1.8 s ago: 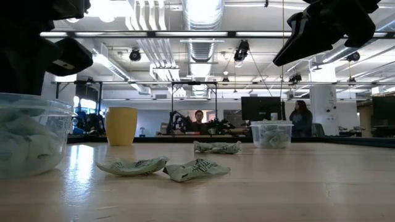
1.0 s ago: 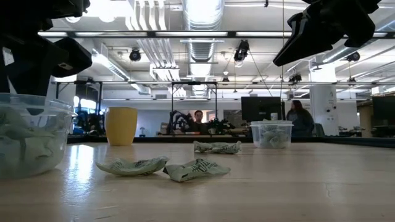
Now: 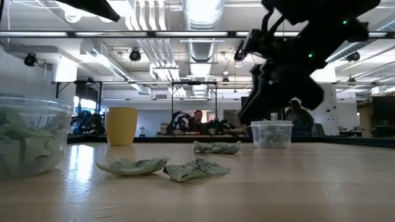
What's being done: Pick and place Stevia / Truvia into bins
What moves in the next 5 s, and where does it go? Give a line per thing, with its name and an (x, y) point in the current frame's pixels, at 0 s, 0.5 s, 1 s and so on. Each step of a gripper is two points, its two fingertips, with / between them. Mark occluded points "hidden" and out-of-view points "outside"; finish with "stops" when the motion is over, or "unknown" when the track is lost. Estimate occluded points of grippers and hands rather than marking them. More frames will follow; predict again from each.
green Truvia packet: (226, 148) (226, 148) (226, 148) (225, 148) (223, 146) (233, 124) (256, 102) (272, 111) (271, 118) (271, 119) (273, 128)
robot's left gripper: (118, 17)/(112, 15) (119, 24)/(112, 24) stops
robot's right gripper: (242, 119)/(241, 117) (243, 142)/(240, 136) (236, 146)/(234, 141) (236, 152)/(235, 149) (236, 150)/(235, 149) (242, 127)/(242, 127) (272, 99)/(272, 99) (281, 113)/(281, 113) (280, 120)/(280, 120) (280, 121)/(280, 119) (284, 118)/(284, 113)

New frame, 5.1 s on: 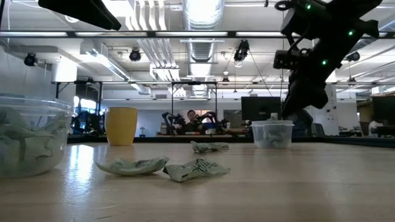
green Truvia packet: (133, 166) (133, 166) (133, 166) (133, 166) (133, 166) (133, 166) (132, 166) (137, 163) (158, 138) (139, 76) (50, 85)
robot's left gripper: (119, 25)/(113, 25) (119, 26)/(113, 26) (116, 29)/(107, 27) (131, 32)/(107, 26) (153, 111)/(131, 110) (147, 150)/(131, 153) (141, 167)/(124, 170) (132, 169)/(129, 169) (159, 143)/(159, 143) (136, 69)/(136, 69) (37, 70)/(37, 70)
robot's right gripper: (283, 115)/(283, 110) (268, 106)/(269, 101) (239, 102)/(236, 101) (246, 95)/(242, 95) (253, 91)/(249, 92) (255, 90)/(251, 91) (256, 92)/(252, 92) (256, 92)/(252, 93) (258, 94)/(254, 95) stops

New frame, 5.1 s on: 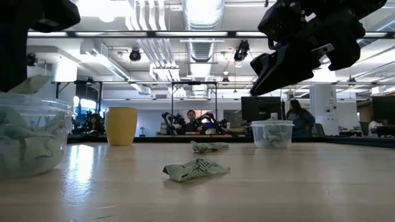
green Truvia packet: (26, 88) (23, 113) (26, 120) stops
green Truvia packet: (196, 170) (196, 170) (196, 170) (196, 170) (196, 170) (196, 170) (196, 170) (211, 149) (229, 122) (250, 105) (269, 106)
robot's left gripper: (20, 90)/(20, 90) (27, 103)/(23, 103) (46, 73)/(25, 74) (105, 9)/(100, 8) (105, 12)/(100, 13) stops
robot's right gripper: (257, 93)/(254, 94) (255, 91)/(252, 92) (258, 61)/(254, 63) (278, 20)/(270, 24) (226, 78)/(218, 79) (208, 141)/(197, 138) (214, 161)/(193, 155) (212, 165)/(201, 162) (216, 126)/(216, 126) (255, 104)/(255, 104) (269, 104)/(269, 104)

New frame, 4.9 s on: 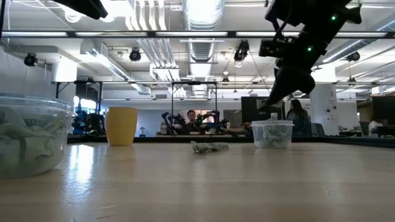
green Truvia packet: (268, 104) (270, 115) (273, 125) (273, 129) stops
robot's right gripper: (270, 103)/(270, 103) (271, 115)/(271, 115) (271, 124)/(271, 124) (271, 125)/(271, 124) (269, 106)/(270, 104) (237, 96)/(235, 95) (215, 122)/(215, 121) (210, 138)/(210, 137) (214, 143)/(214, 142) (216, 144)/(216, 143) (215, 141)/(215, 141)

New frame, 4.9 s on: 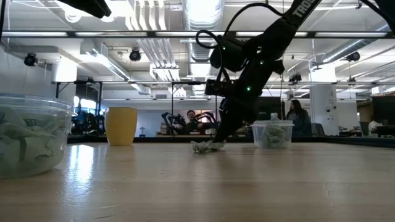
green Truvia packet: (214, 144) (219, 125) (246, 107) (268, 115) (274, 125) (275, 127) stops
robot's right gripper: (216, 143)/(216, 143) (225, 122)/(225, 122) (248, 107)/(248, 107) (270, 114)/(270, 114) (273, 127)/(273, 127) (271, 126)/(271, 126) (268, 119)/(268, 118) (248, 100)/(247, 100) (227, 118)/(225, 117) (213, 138)/(212, 136) (216, 144)/(213, 141)

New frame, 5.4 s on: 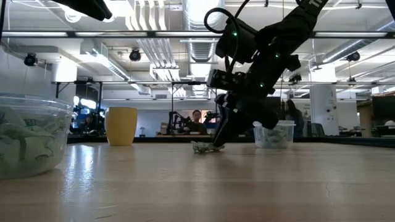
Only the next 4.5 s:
green Truvia packet: (212, 147) (217, 134) (222, 122) (254, 114) (269, 115) (271, 118) (272, 120) stops
robot's left gripper: (110, 15)/(105, 16) (110, 15)/(105, 16) (110, 15)/(105, 16) (110, 15)/(105, 16) (110, 14)/(105, 16) (111, 15)/(106, 16) (136, 44)/(134, 49) (184, 101)/(181, 105) (191, 142)/(188, 147) (197, 140)/(194, 144)
robot's right gripper: (216, 144)/(215, 143) (223, 147)/(223, 147) (226, 121)/(226, 121) (257, 114)/(257, 114) (271, 115)/(271, 115) (271, 116)/(272, 113) (272, 80)/(271, 80) (305, 61)/(301, 62) (309, 57)/(306, 58) (308, 56)/(305, 57)

